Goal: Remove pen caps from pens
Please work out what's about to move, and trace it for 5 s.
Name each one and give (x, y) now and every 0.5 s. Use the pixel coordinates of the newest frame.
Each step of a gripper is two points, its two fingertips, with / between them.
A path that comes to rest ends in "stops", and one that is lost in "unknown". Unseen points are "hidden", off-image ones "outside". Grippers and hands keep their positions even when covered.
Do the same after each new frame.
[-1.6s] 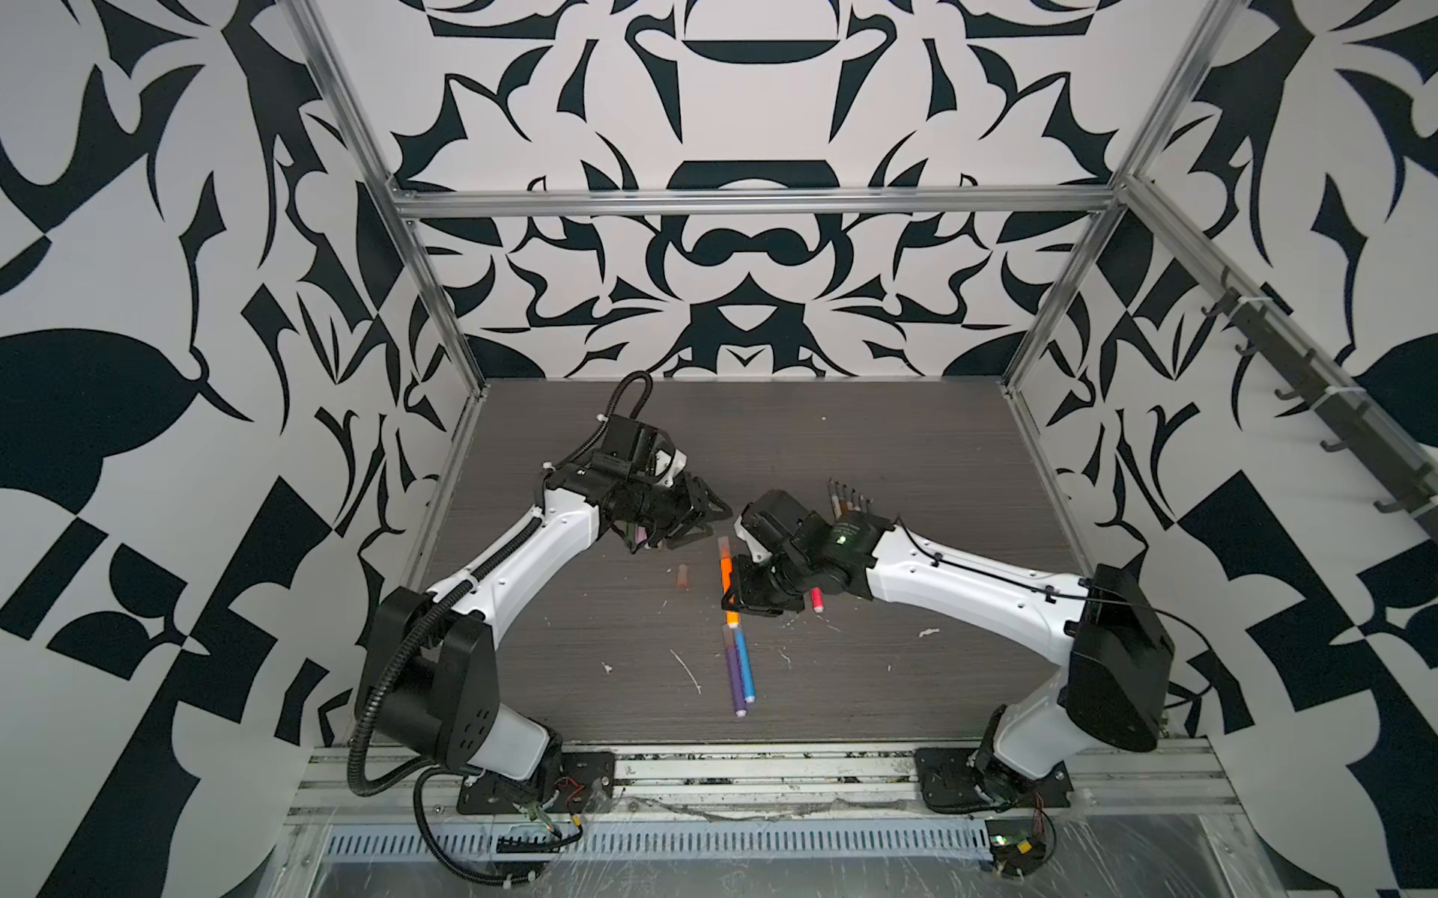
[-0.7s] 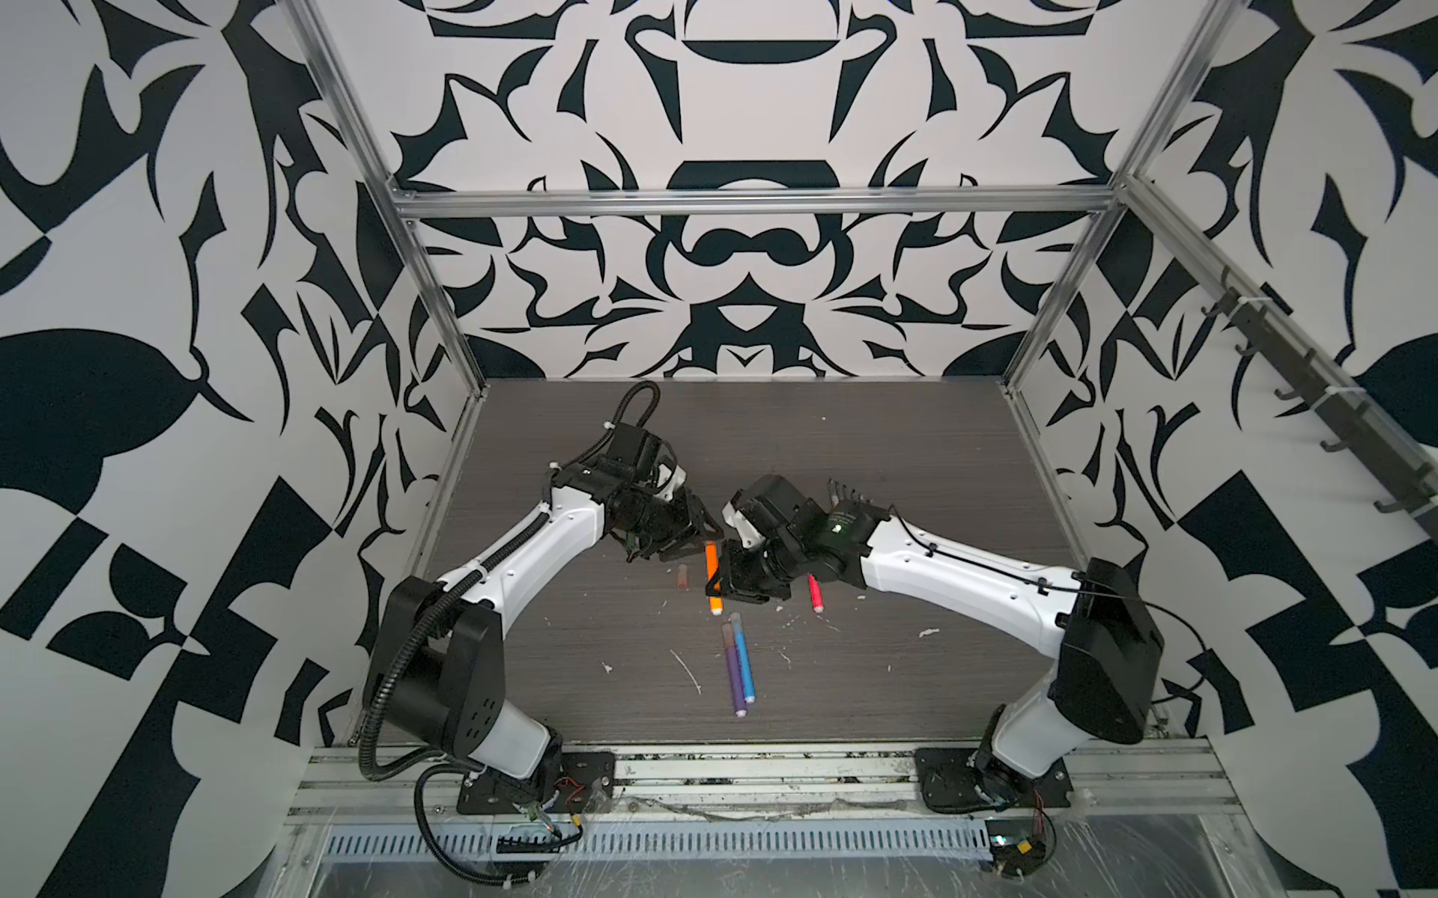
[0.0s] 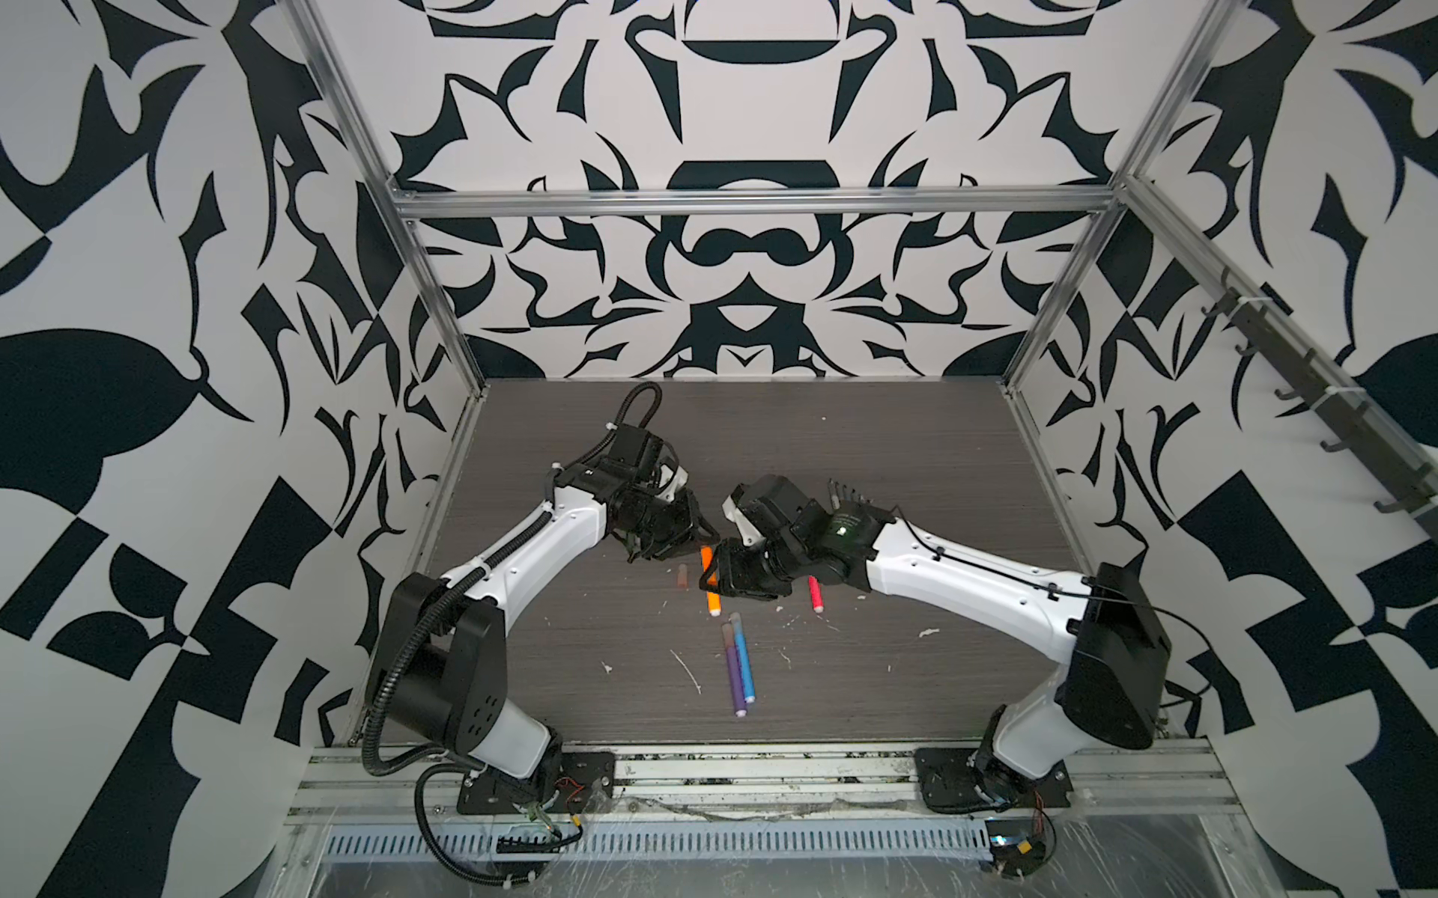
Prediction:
orange marker: (710, 577) (713, 574) (717, 570) (713, 558) (708, 572) (721, 593) (776, 588) (830, 568) stops
left gripper: (715, 537)/(703, 543) (716, 533)/(706, 540) (717, 530)/(708, 537) (717, 517)/(708, 524) (694, 469)/(686, 476) (657, 436)/(651, 443) (631, 476)/(627, 484) (652, 546)/(646, 553) (675, 564)/(667, 571) stops
right gripper: (701, 584)/(715, 590) (703, 579)/(718, 587) (705, 575)/(721, 584) (704, 562)/(719, 571) (702, 578)/(716, 586) (715, 600)/(729, 606) (769, 594)/(783, 598) (822, 574)/(837, 577) stops

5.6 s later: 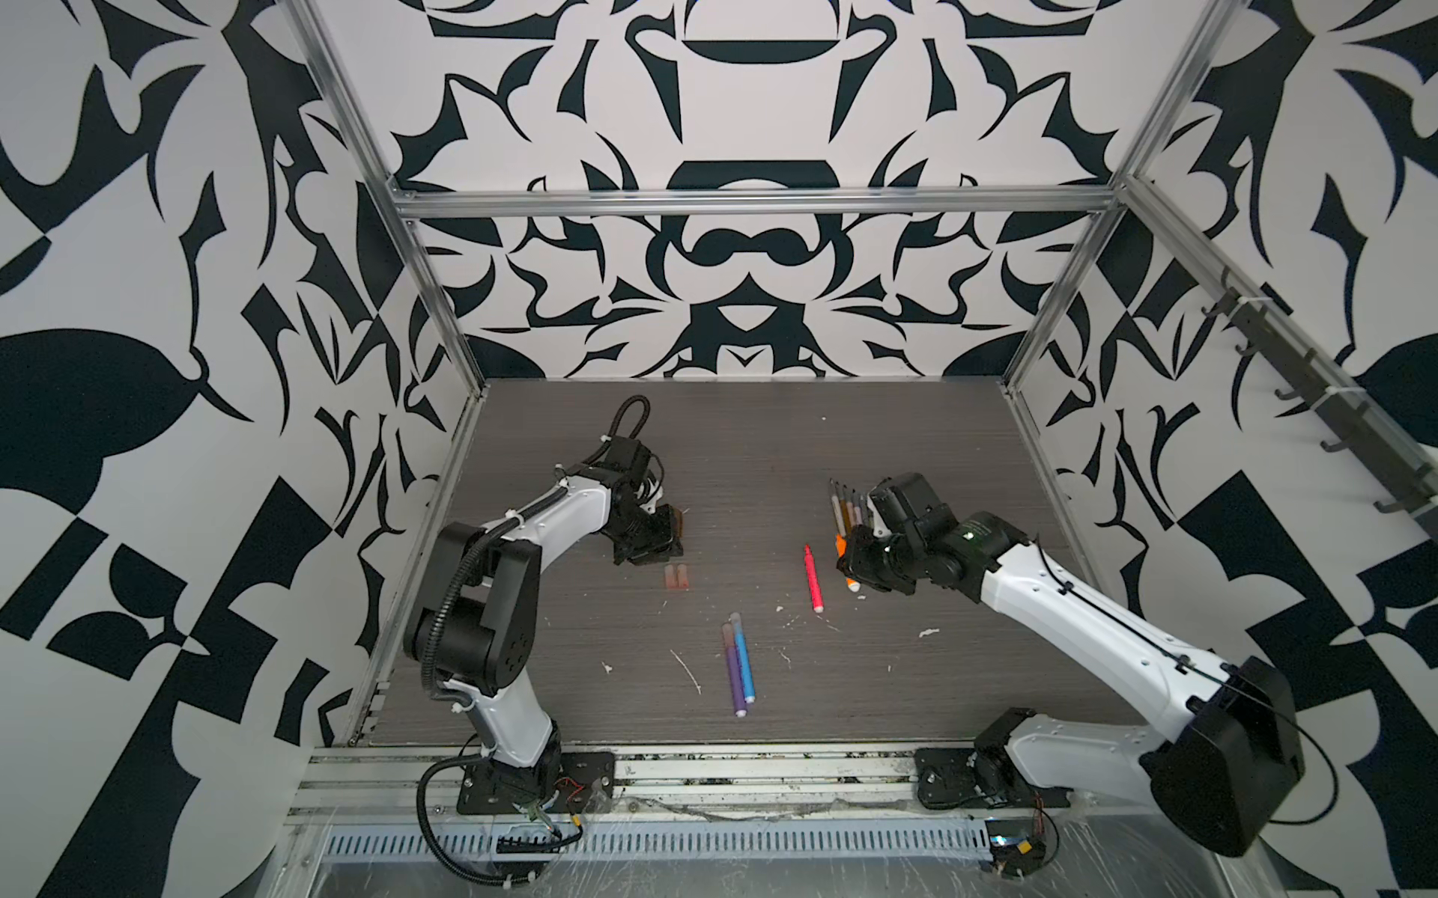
left gripper: (683, 550)/(670, 559) (681, 547)/(668, 556) (679, 544)/(666, 553) (677, 543)/(664, 552) (675, 545)/(661, 554) (673, 545)/(661, 554) (672, 544)/(661, 553) (664, 537)/(653, 547) stops
right gripper: (838, 566)/(852, 568) (833, 573)/(847, 575) (829, 581)/(842, 581) (823, 582)/(835, 582) (819, 577)/(831, 579) (815, 572)/(830, 576) (810, 569)/(827, 575) (782, 610)/(802, 631) (747, 665)/(770, 691) (726, 703)/(748, 718) (725, 709)/(746, 718)

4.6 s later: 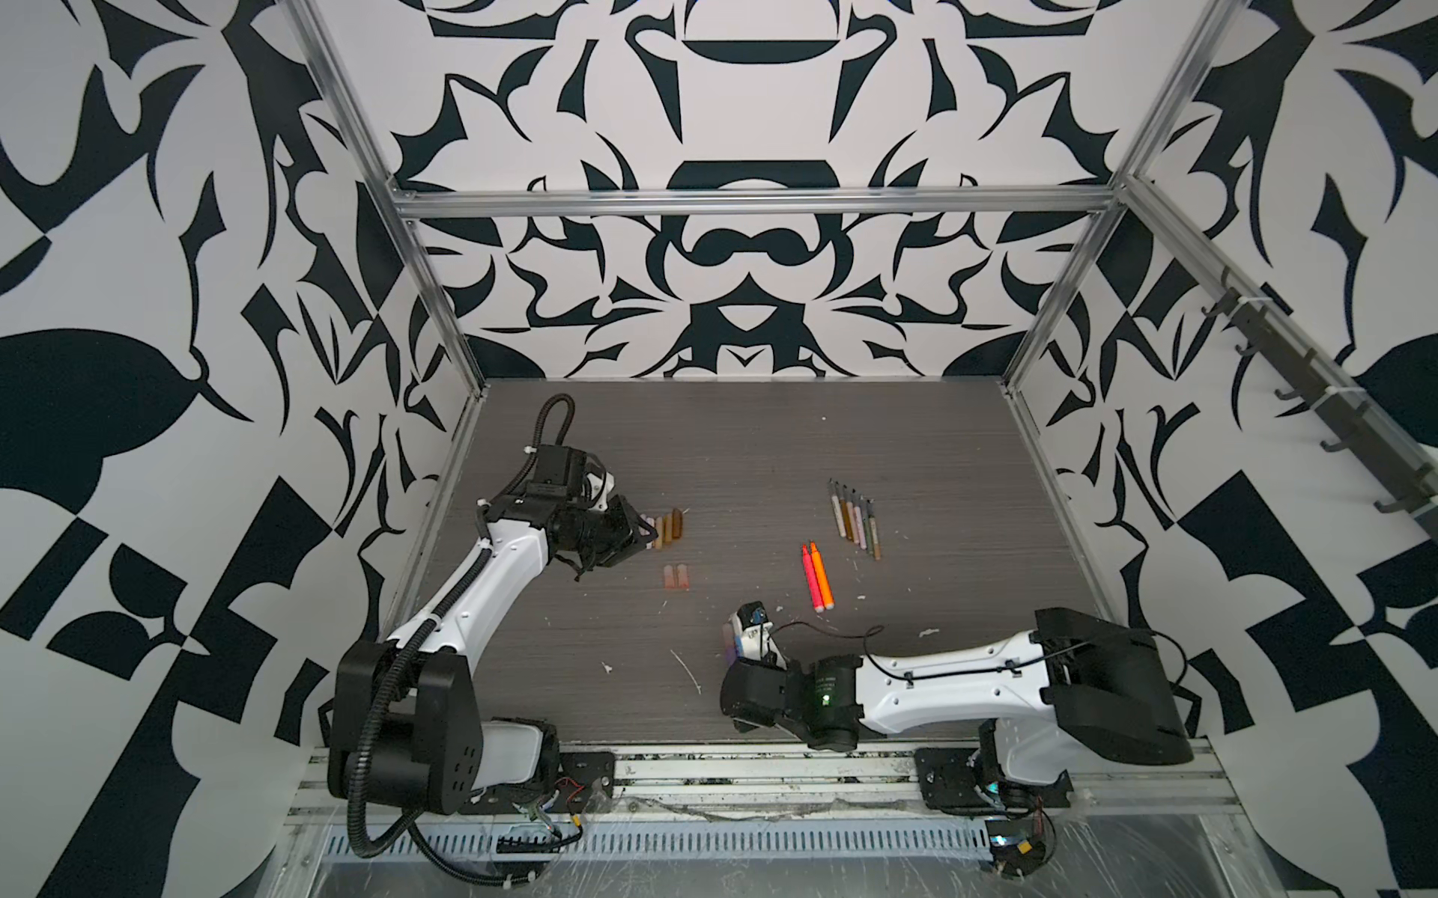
purple marker: (735, 671) (735, 671) (735, 671) hidden (744, 563) (738, 567) (728, 572) (727, 570) (725, 567) stops
translucent pink cap: (728, 633) (727, 633) (724, 633) (705, 636) (717, 572) (726, 531) (715, 537) (713, 535) stops
left gripper: (658, 532)/(647, 543) (657, 532)/(646, 543) (655, 531)/(644, 542) (652, 530)/(641, 541) (664, 528)/(650, 546) (690, 525)/(673, 548) (721, 521)/(701, 543) (721, 521)/(703, 541) (721, 521)/(706, 537) (719, 521)/(710, 530) (722, 515)/(713, 524)
right gripper: (726, 705)/(748, 718) (724, 711)/(745, 718) (722, 716)/(739, 720) (711, 722)/(724, 723) (728, 643)/(740, 646) (738, 590)/(749, 594) (728, 593)/(739, 597) (725, 589)/(738, 595) stops

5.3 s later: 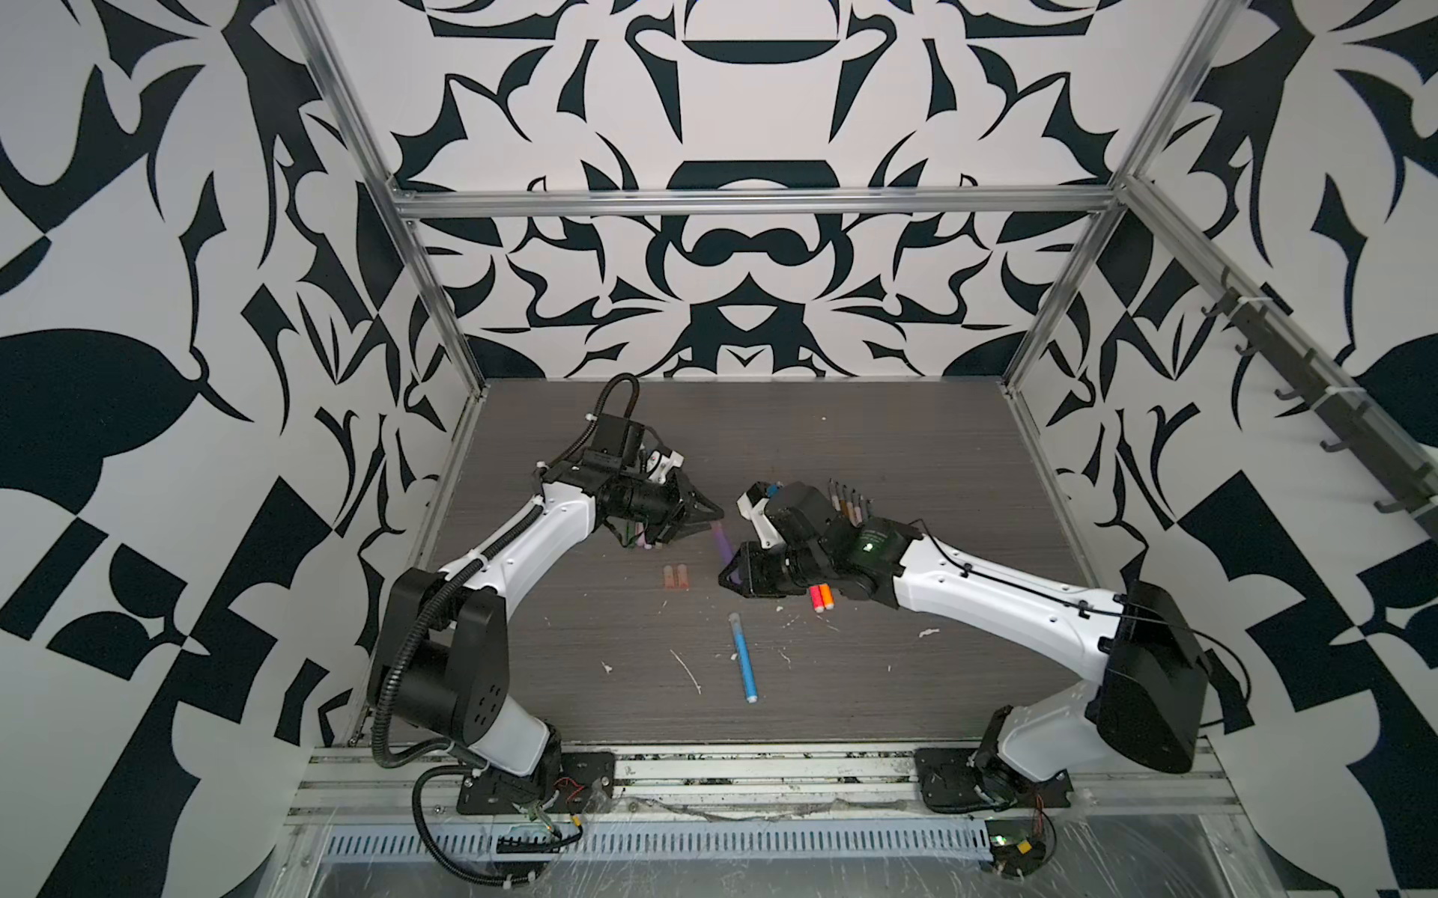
purple marker: (728, 555) (728, 555) (729, 555) (734, 555) (739, 554) (739, 553) (738, 540) (735, 521) (753, 588) (782, 581) (795, 581)
translucent pink cap: (717, 521) (717, 521) (718, 521) (723, 521) (728, 521) (728, 519) (725, 502) (721, 474) (656, 420) (642, 529) (649, 572)
left gripper: (723, 512)/(715, 521) (725, 512)/(716, 521) (727, 513)/(717, 522) (730, 515)/(719, 524) (733, 516)/(722, 525) (733, 515)/(723, 524) (731, 494)/(722, 503) (728, 460)/(719, 469) (661, 413)/(654, 422) (647, 521)/(640, 530) (654, 566)/(646, 575)
right gripper: (719, 579)/(737, 586) (718, 575)/(737, 582) (718, 570)/(737, 577) (721, 561)/(740, 568) (723, 552)/(743, 559) (720, 552)/(742, 559) (719, 541)/(741, 549) (719, 523)/(739, 532) (739, 588)/(757, 597) (768, 584)/(787, 590) (779, 584)/(799, 590)

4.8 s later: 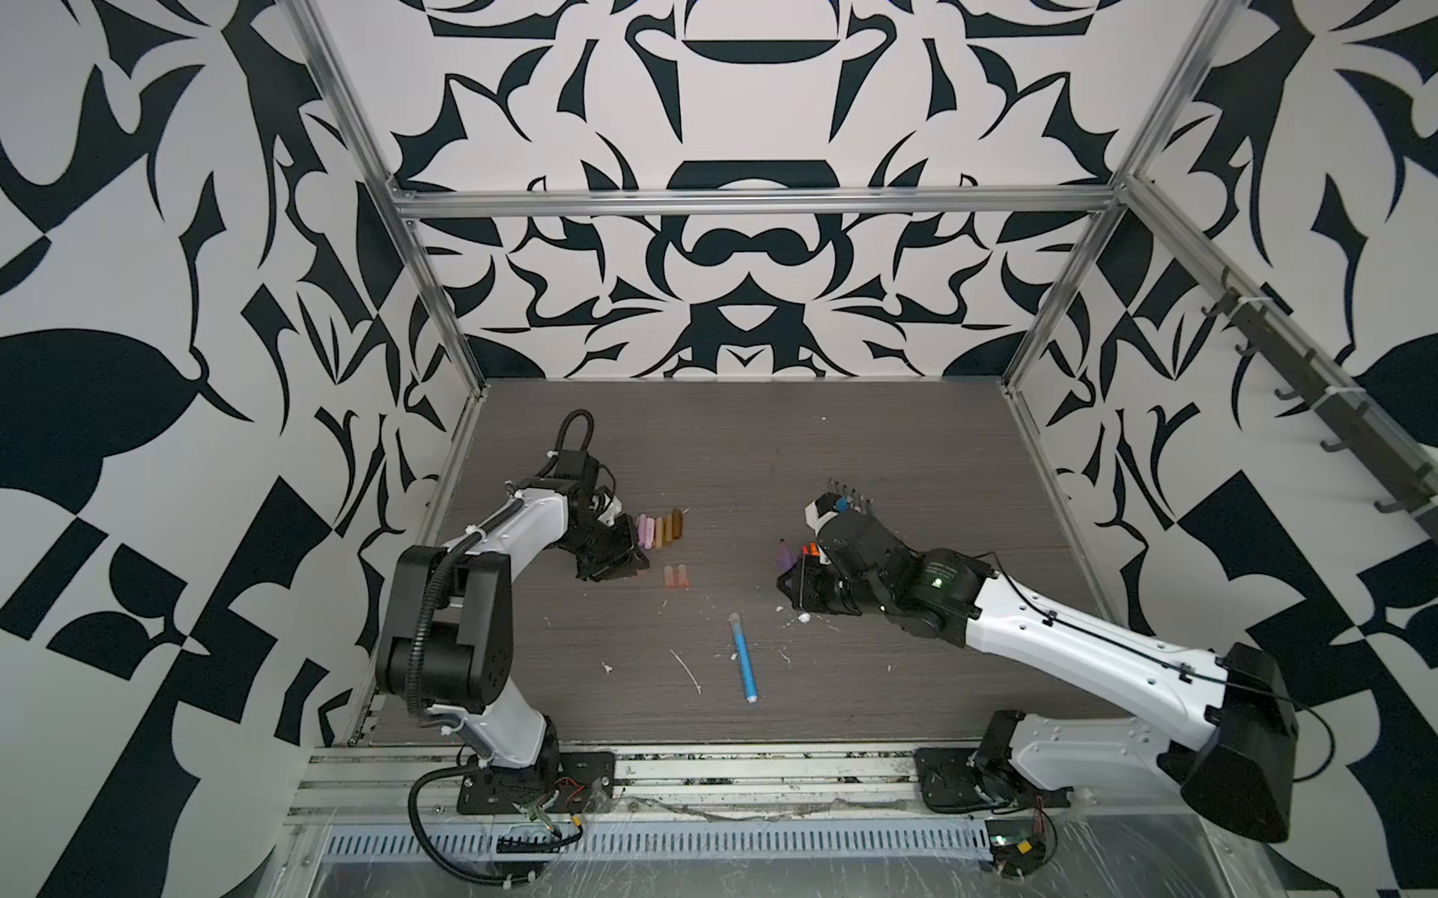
left gripper: (649, 561)/(643, 570) (661, 572)/(652, 581) (662, 574)/(652, 583) (664, 558)/(653, 567) (666, 536)/(655, 547) (668, 524)/(656, 535) stops
right gripper: (777, 584)/(798, 590) (782, 584)/(800, 590) (782, 584)/(800, 590) (784, 588)/(804, 591) (787, 594)/(808, 592) (787, 595)/(810, 591) (784, 591)/(808, 588) (778, 590)/(803, 588) (767, 595)/(794, 594) (757, 600)/(785, 599) (746, 614)/(775, 613)

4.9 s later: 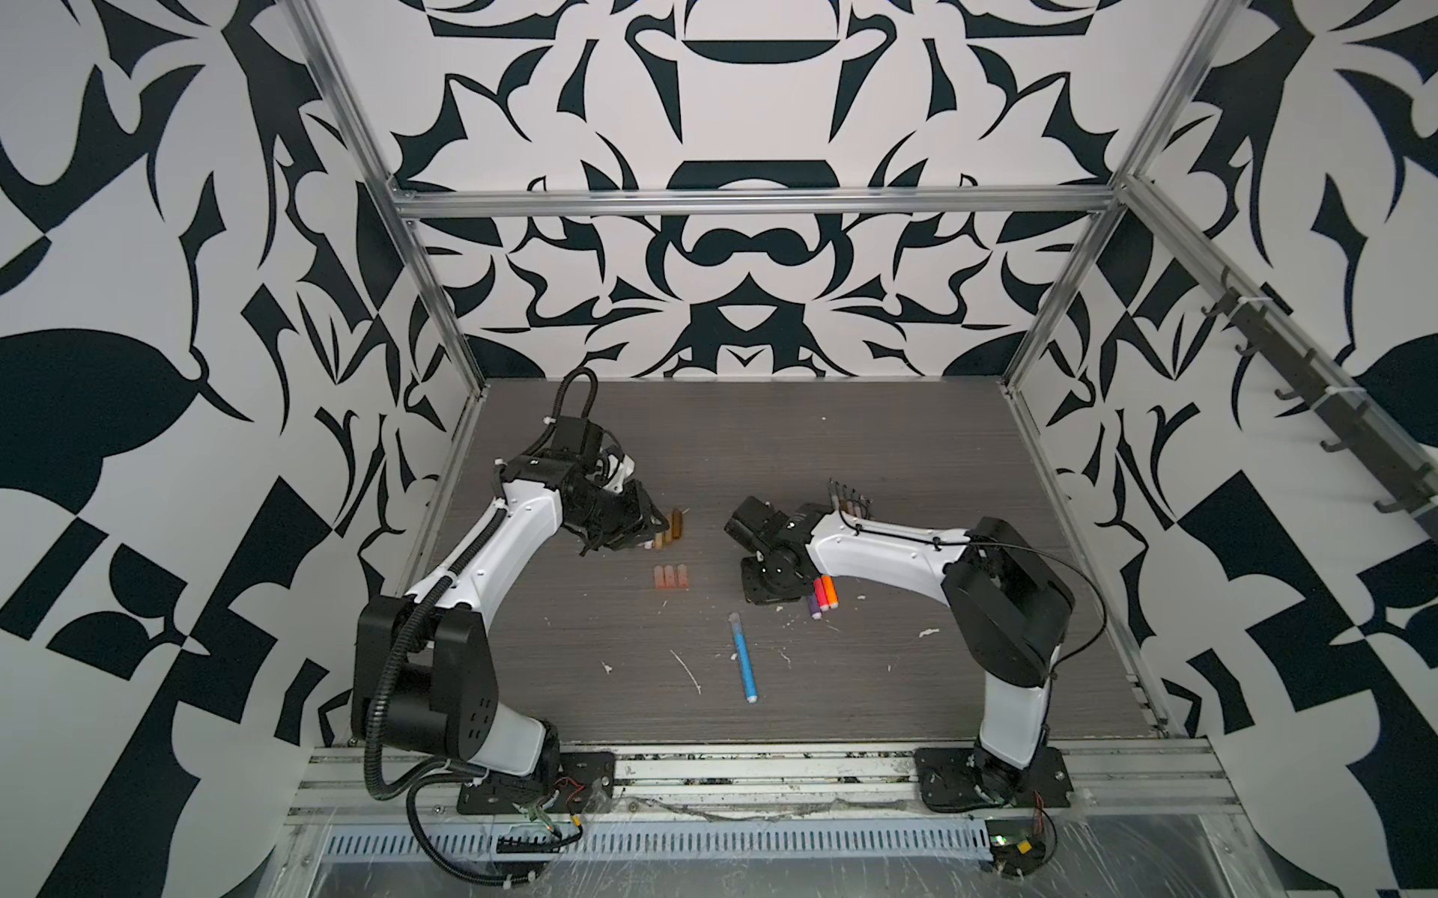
blue marker: (744, 658) hidden hidden hidden hidden hidden (739, 588) (727, 588) stops
left gripper: (667, 523)/(656, 534) (664, 526)/(653, 539) (663, 530)/(651, 544) (664, 536)/(650, 552) (667, 541)/(650, 559) (674, 541)/(652, 561) (705, 544)/(682, 566) (721, 544)/(698, 565) (719, 546)/(704, 559) (719, 544)/(708, 553) (722, 537)/(712, 546)
right gripper: (750, 599)/(780, 599) (727, 672)/(754, 670) (715, 713)/(742, 709) (722, 706)/(749, 702) (728, 701)/(753, 696) (726, 703)/(746, 698) (735, 642)/(749, 645) (727, 616)/(740, 621) (718, 614)/(731, 620) (716, 607)/(731, 614) (715, 598)/(733, 606)

